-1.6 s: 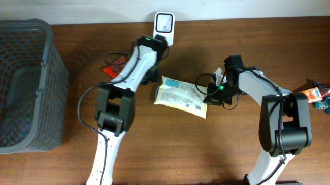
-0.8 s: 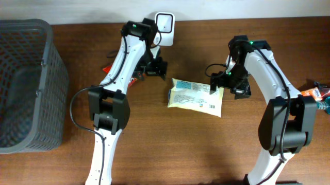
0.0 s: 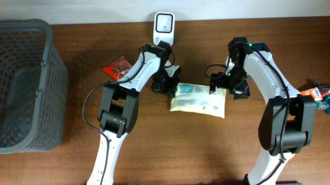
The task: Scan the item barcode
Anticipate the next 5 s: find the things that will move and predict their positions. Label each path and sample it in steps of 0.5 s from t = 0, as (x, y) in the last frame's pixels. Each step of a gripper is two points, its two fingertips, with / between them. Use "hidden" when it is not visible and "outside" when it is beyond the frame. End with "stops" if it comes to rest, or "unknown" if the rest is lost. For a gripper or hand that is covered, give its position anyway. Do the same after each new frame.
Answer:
yellow snack bag: (199, 100) (168, 56) (138, 12) (152, 48) (170, 78) (193, 98) (193, 98) (193, 98) (184, 93) (175, 88) (170, 77)
robot's left gripper: (175, 97)/(175, 97) (140, 54)/(140, 54) (118, 41)/(118, 41) (146, 54)/(146, 54) (198, 87)/(198, 87) (188, 83)/(206, 91) (130, 63)/(154, 62) (115, 61)/(139, 58) (115, 61)/(139, 58) (107, 57)/(131, 53) (93, 52)/(116, 44)
robot's right gripper: (211, 94)/(233, 98) (211, 94)/(233, 98) (211, 93)/(233, 98) (215, 99)/(238, 104) (242, 84)/(267, 93) (248, 82)/(273, 93) (206, 78)/(229, 74) (190, 105)/(206, 93) (198, 99)/(198, 99) (189, 91)/(189, 91) (167, 89)/(167, 89)

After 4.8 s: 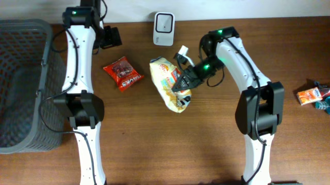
yellow snack bag: (170, 85) (172, 66) (173, 46) (175, 27) (173, 34) (222, 33) (293, 58) (311, 79) (300, 83) stops
robot's right gripper: (175, 90)/(175, 90) (164, 84)/(164, 84) (178, 46)/(178, 46) (172, 37)/(172, 37) (168, 45)/(168, 45) (207, 31)/(207, 31) (316, 64)/(316, 64) (325, 63)/(328, 67) (269, 50)/(279, 60) (153, 60)/(171, 60) (135, 70)/(155, 72)

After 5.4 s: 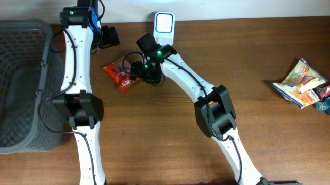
red candy packet: (123, 73) (139, 79) (154, 85) (154, 85) (154, 85) (153, 84) (160, 74) (167, 60) (166, 52) (161, 55) (160, 60)
robot's right gripper: (130, 80)/(146, 82) (139, 80)/(140, 80) (186, 94)/(186, 94) (194, 75)/(209, 75) (150, 84)/(165, 71) (155, 88)/(162, 81) (163, 80)/(163, 80) (178, 62)/(178, 62) (172, 53)/(172, 53) (165, 58)/(165, 58) (164, 60)/(164, 60)

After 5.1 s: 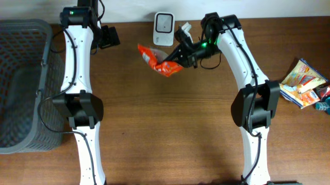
red candy packet: (160, 61) (169, 68) (178, 75) (183, 75) (169, 43) (168, 50) (167, 55) (166, 57) (162, 44) (155, 20) (157, 24)
robot's right gripper: (165, 63)/(165, 63) (189, 72)/(189, 72) (181, 86)/(195, 84) (186, 85)/(186, 85) (173, 45)/(173, 45) (168, 25)/(168, 25) (170, 53)/(182, 54) (160, 65)/(172, 67) (167, 58)/(167, 58) (159, 25)/(159, 25) (163, 28)/(163, 28)

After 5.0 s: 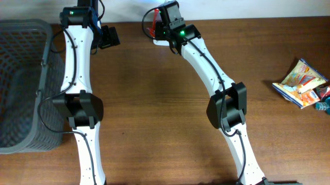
red candy packet: (157, 24) (191, 14) (299, 53) (320, 77) (319, 93) stops
robot's right gripper: (163, 28)/(163, 28) (199, 16)/(199, 16) (317, 48)/(317, 48) (326, 75)/outside outside (272, 80)/(297, 95) (260, 142)/(289, 156) stops

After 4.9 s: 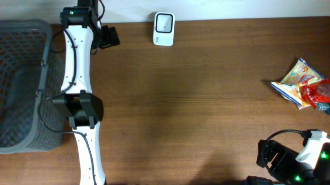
robot's right gripper: (260, 142)/(289, 156) (257, 141)/(289, 149) (247, 139)/(280, 134) (235, 120)/(264, 114) (229, 116)/(257, 109) (228, 112)/(256, 105) (232, 109)/(262, 103) (232, 109)/(261, 103) (227, 115)/(254, 110) stops

